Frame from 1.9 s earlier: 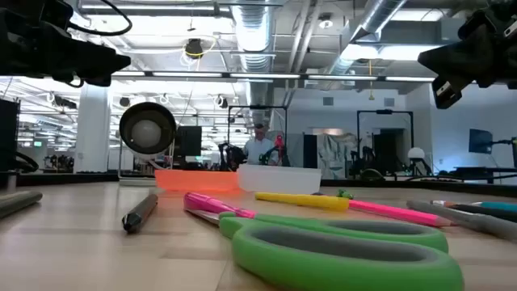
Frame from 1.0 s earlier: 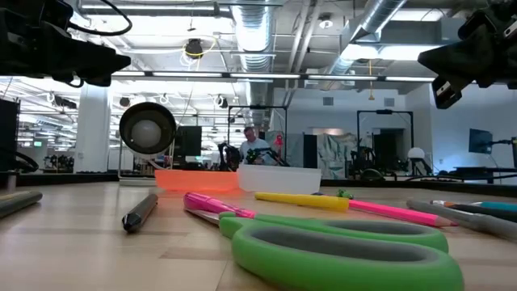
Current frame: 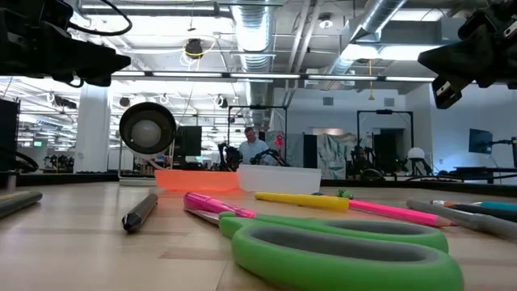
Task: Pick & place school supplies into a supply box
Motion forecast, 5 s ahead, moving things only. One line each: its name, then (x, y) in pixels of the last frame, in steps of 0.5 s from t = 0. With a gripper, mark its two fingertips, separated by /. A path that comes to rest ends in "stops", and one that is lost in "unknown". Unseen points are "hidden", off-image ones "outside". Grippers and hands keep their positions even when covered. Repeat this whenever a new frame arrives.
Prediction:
robot's left gripper: (129, 62)/(115, 56) (129, 63)/(115, 55) (130, 30)/(118, 6) (134, 32)/(125, 10) (136, 37)/(128, 13) (147, 12)/outside outside (131, 49)/(128, 20) (55, 120)/(73, 96) outside/(8, 146) outside
robot's right gripper: (419, 60)/(419, 60) (419, 60)/(419, 60) (410, 54)/(410, 54) (406, 49)/(406, 49) (402, 70)/(402, 70) (416, 5)/(416, 5) outside outside (367, 12)/(366, 15) (372, 9)/(371, 12) (362, 22)/(362, 25)

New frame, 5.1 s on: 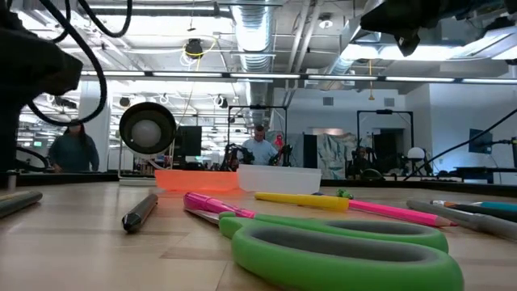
wooden yellow pencil: (3, 197) (10, 198) (17, 199) (28, 200) (83, 200) (164, 202) (245, 203) (285, 204) (297, 204) (305, 205) (305, 205)
black pen with white logo: (10, 205) (40, 206) (56, 207) stops
robot's left gripper: outside outside outside (7, 219)/(6, 220) (49, 207)/(49, 207) (161, 174)/(161, 174) (205, 161)/(205, 161) (187, 154)/(187, 154) (267, 100)/(275, 82) (316, 153)/(335, 138) (318, 158)/(339, 143)
robot's right gripper: (362, 23)/(361, 25) (362, 24)/(362, 27) (362, 24)/(362, 27) (362, 24)/(362, 27) (362, 24)/(362, 27) (363, 26)/(362, 29) (364, 30)/(364, 33) (368, 40)/(367, 42) (367, 40)/(367, 42) (376, 44)/(375, 47) (378, 54)/(377, 56)

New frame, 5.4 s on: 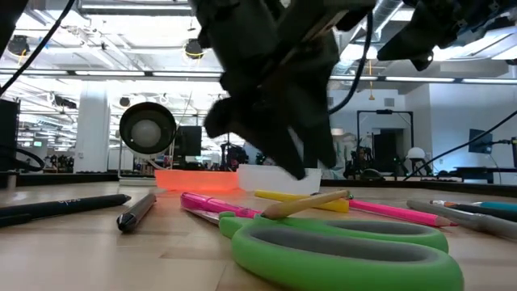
wooden yellow pencil: (305, 205) (305, 205) (257, 203) (274, 205) (283, 206) (281, 205) (279, 205) (278, 203) (280, 188) (301, 145) (293, 147)
yellow highlighter: (302, 200) (302, 200) (239, 196) (230, 195) (225, 194) (227, 194) (229, 195) (217, 195) stops
pink pencil: (385, 210) (385, 210) (385, 210) (385, 210) (391, 210) (406, 211) (422, 211) stops
pink pen: (218, 206) (218, 206) (220, 207) (216, 206) (213, 205) (211, 205) (210, 205) stops
gray pen: (469, 220) (469, 220) (469, 220) (469, 220) (470, 219) (475, 216) (480, 214) stops
robot's left gripper: (307, 175)/(332, 166) (313, 169)/(336, 162) (313, 205)/(339, 203) (255, 178)/(272, 181) (289, 189)/(310, 187) (318, 227)/(345, 223) (292, 237)/(296, 237) (296, 228)/(297, 229) (315, 202)/(316, 202) (314, 138)/(314, 138) (297, 133)/(297, 133)
robot's right gripper: (379, 55)/(378, 57) (378, 55)/(378, 57) (381, 60)/(380, 62) (382, 62)/(381, 63) (383, 63)/(382, 65) stops

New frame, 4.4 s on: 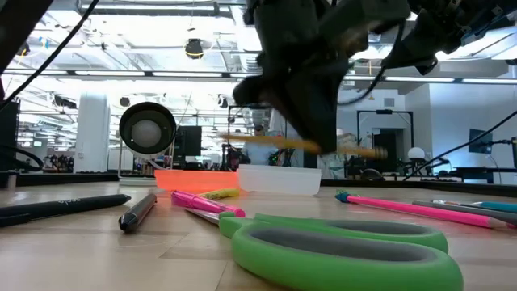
wooden yellow pencil: (303, 145) (295, 147) (286, 149) (279, 151) hidden hidden hidden hidden hidden hidden hidden
robot's left gripper: (323, 152)/(324, 152) (296, 132)/(296, 132) (284, 138)/(285, 138) (286, 154)/(287, 155) (281, 157)/(290, 158) (302, 127)/(317, 127) (270, 78)/(274, 78) (282, 13)/(282, 1) outside outside outside
robot's right gripper: (383, 64)/(383, 66) (383, 64)/(383, 66) (387, 70)/(386, 71) (387, 70)/(386, 72) (387, 69)/(386, 71) (397, 78)/(396, 80) (420, 80)/(419, 83) (411, 90)/(411, 93) (412, 106)/(412, 109) (419, 102)/(418, 105) (404, 86)/(404, 89)

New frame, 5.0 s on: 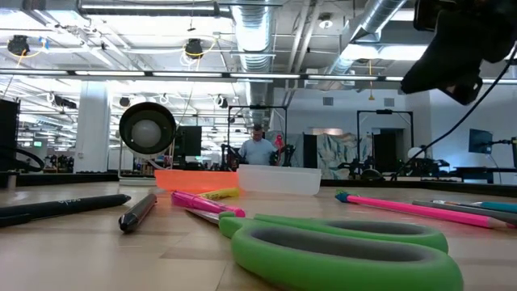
gray pen: (481, 213) (481, 213) (481, 213) (481, 213) (481, 213) (481, 213) (481, 213) (481, 213) (481, 213) (479, 214) (469, 215)
robot's left gripper: outside outside (156, 35)/(154, 20) (158, 38)/(158, 26) (159, 37)/(159, 24) (159, 37)/(160, 23) (159, 37)/(160, 23) (162, 41)/(165, 29) stops
robot's right gripper: (404, 86)/(404, 89) (476, 69)/(475, 72) outside outside outside outside outside outside outside outside (462, 161)/(464, 162)

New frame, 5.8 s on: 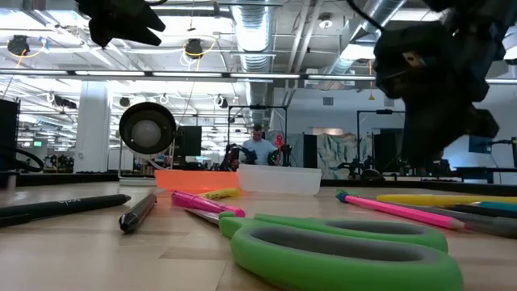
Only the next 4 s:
robot's right gripper: (408, 161)/(414, 166) (418, 191)/(431, 198) (429, 205)/(439, 208) (431, 206)/(433, 207) (428, 206)/(431, 207) stops

